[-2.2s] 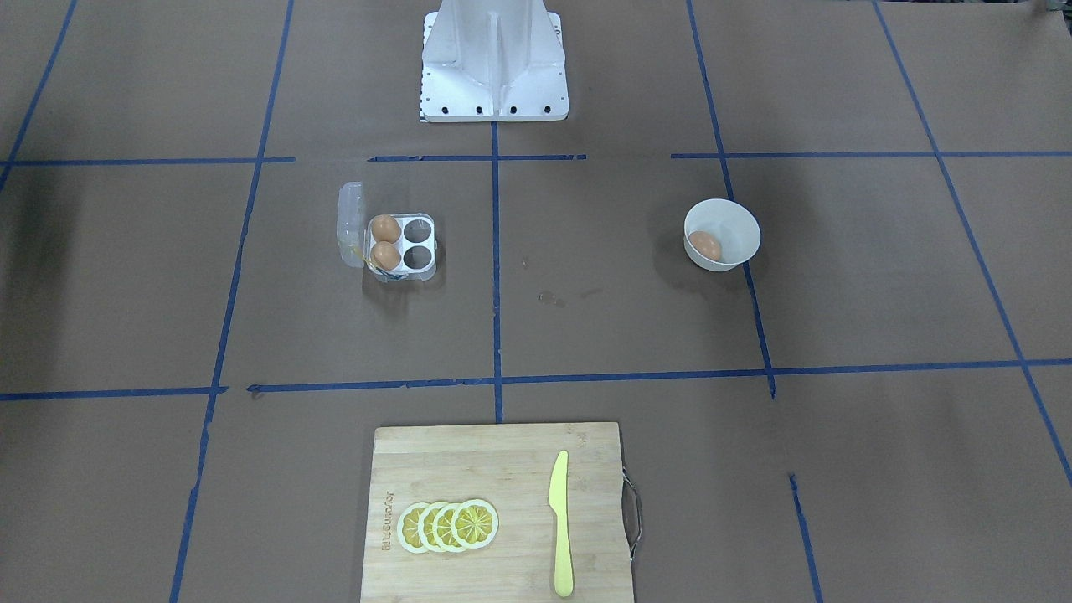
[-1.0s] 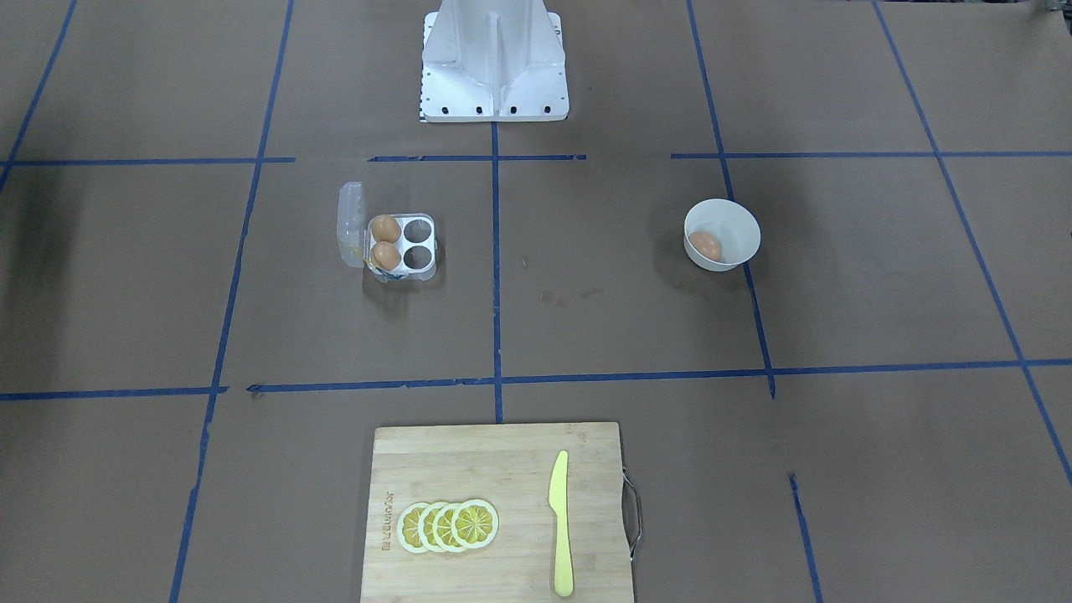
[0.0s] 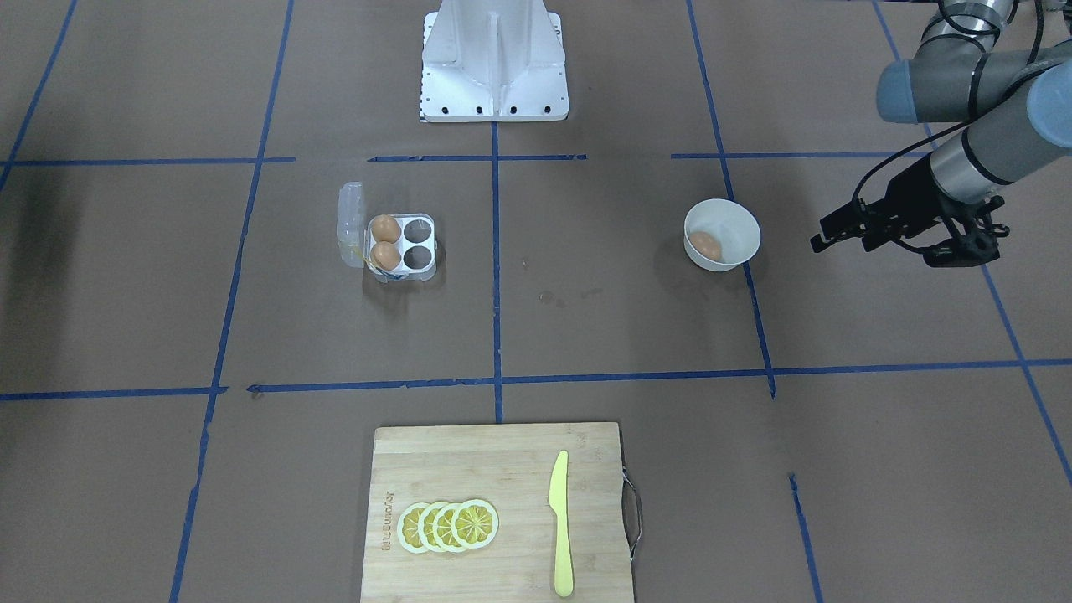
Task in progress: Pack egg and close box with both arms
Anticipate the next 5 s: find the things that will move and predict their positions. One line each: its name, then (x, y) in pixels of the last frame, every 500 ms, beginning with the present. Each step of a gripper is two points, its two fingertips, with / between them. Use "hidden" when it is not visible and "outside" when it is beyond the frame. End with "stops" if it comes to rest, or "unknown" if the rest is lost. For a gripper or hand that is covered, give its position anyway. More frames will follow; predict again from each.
robot's left gripper: (861, 247)/(814, 247) (799, 222)/(757, 230) (741, 224)/(704, 232) (736, 229)/(703, 237) (732, 230)/(700, 238) (728, 232)/(696, 239) (725, 233)/(695, 241) (719, 238)/(689, 246) (715, 242)/(690, 248) (715, 237)/(693, 242) (729, 214)/(707, 218)

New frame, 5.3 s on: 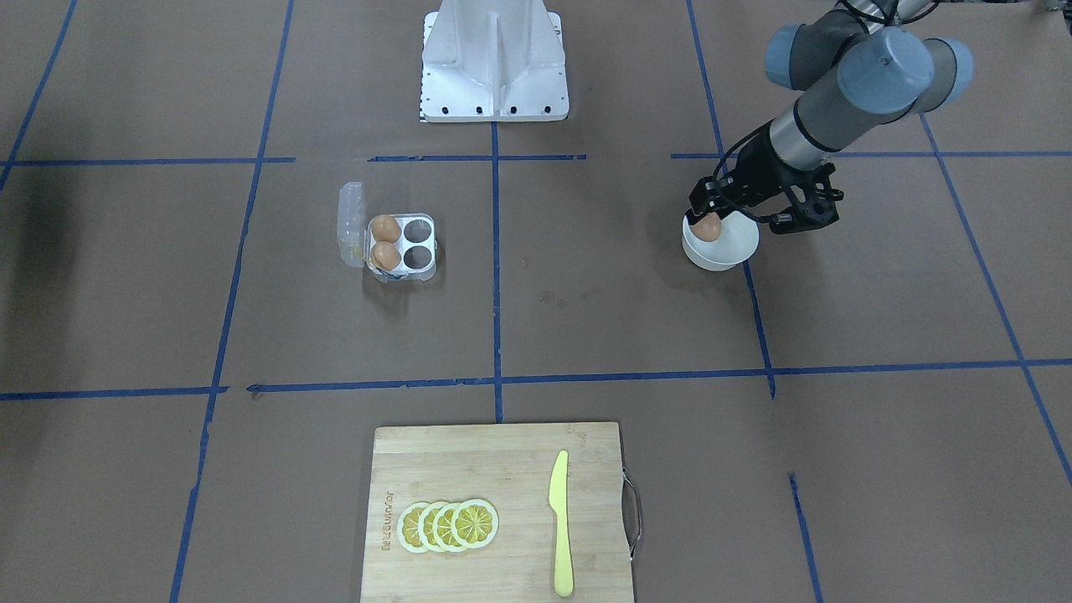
brown egg: (707, 226) (606, 227) (504, 227) (415, 228) stops
robot's left gripper: (710, 218)/(688, 221) (572, 230)/(545, 231) (468, 220)/(440, 217) (428, 221)/(400, 218) (426, 219)/(398, 215) (430, 219)/(401, 215) (430, 218)/(401, 214) (444, 217)/(390, 209) (451, 214)/(392, 204) (558, 231)/(500, 217) (676, 269)/(615, 250)
robot's right gripper: outside outside outside outside outside outside outside outside outside (131, 311)/(81, 319) (285, 269)/(280, 270)

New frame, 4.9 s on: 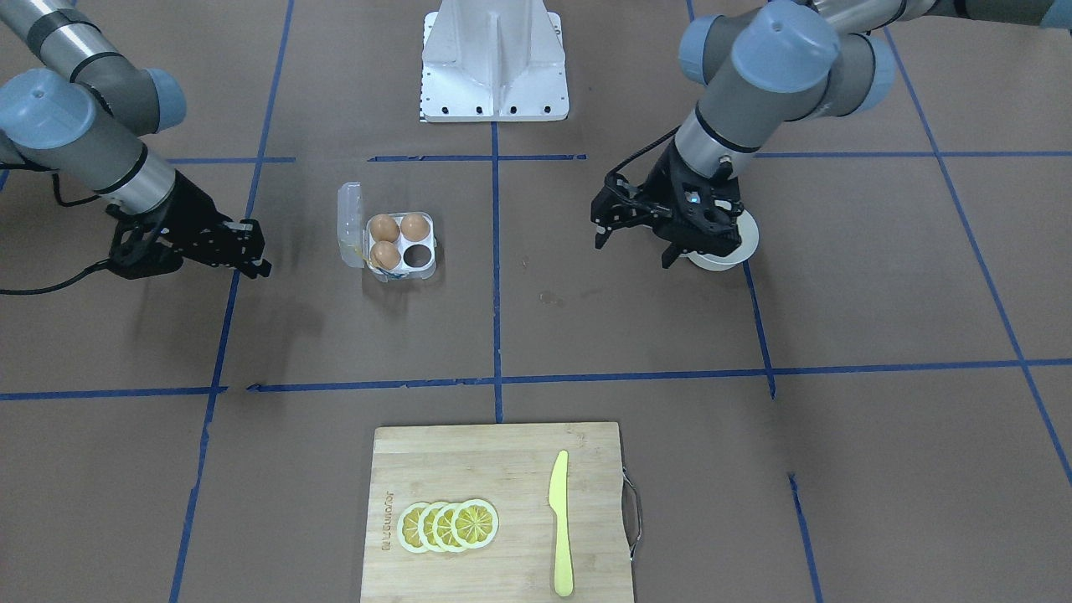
robot's left gripper: (657, 264)/(597, 246) (724, 285)/(662, 265) (789, 302)/(725, 280) (973, 300)/(903, 277) outside outside outside outside outside outside outside
robot's right gripper: (264, 278)/(249, 280) (397, 243)/(397, 243) (404, 215)/(404, 215) (219, 259)/(199, 261) outside outside outside outside outside outside outside

